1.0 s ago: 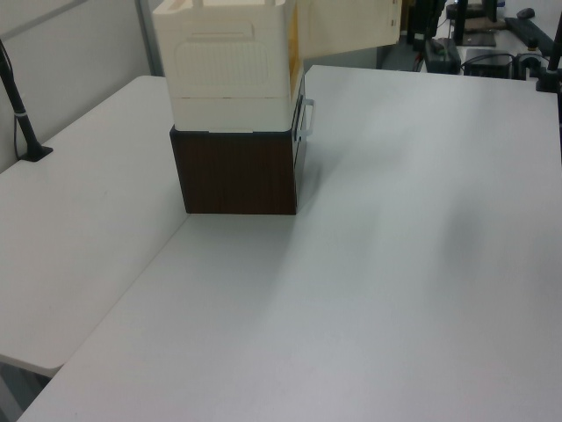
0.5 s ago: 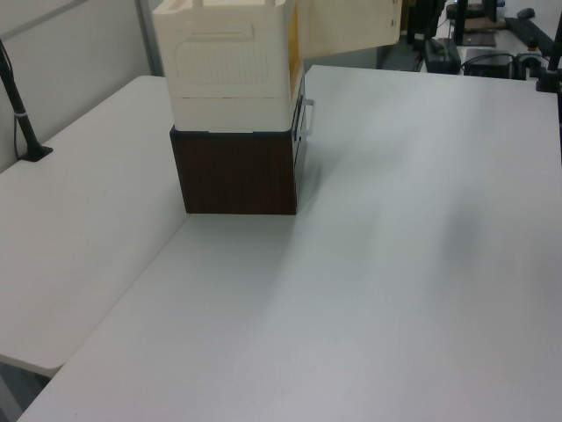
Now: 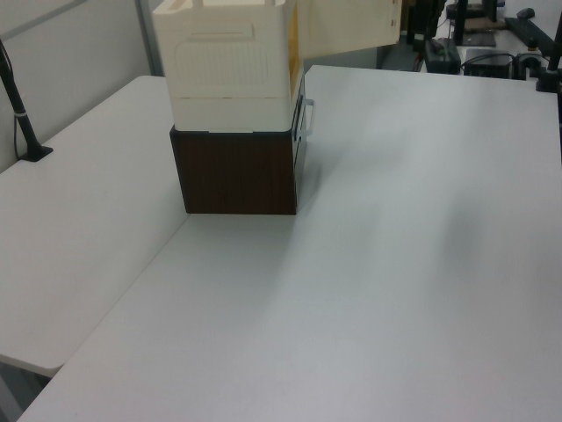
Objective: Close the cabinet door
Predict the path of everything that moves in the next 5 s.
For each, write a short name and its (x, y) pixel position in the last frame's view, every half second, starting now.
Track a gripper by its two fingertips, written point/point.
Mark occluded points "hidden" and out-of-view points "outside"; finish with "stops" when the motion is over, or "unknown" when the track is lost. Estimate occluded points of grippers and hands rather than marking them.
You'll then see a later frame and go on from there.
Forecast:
cream cabinet door: (352, 21) (352, 21) (352, 21) (352, 21) (352, 21) (352, 21) (354, 22) (356, 28) (344, 38) (325, 45) (306, 48)
gripper: (431, 34)/(420, 49) (417, 35)/(409, 44) outside outside outside outside outside (363, 0)/(363, 0) (344, 12)/(344, 12) (326, 13)/(326, 13) (306, 1)/(305, 1)

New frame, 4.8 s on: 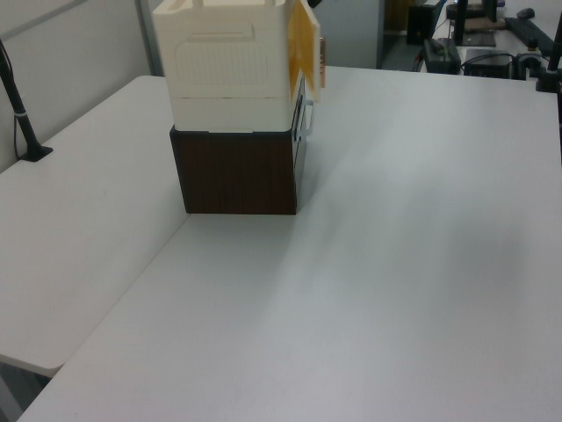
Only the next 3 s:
cream cabinet door: (310, 47) (300, 48) stops
gripper: (311, 1)/(310, 1) (299, 9)/(298, 9) (299, 10)/(299, 10) (342, 43)/(342, 43) (411, 41)/(400, 47) (444, 32)/(428, 46) (431, 35)/(419, 49)

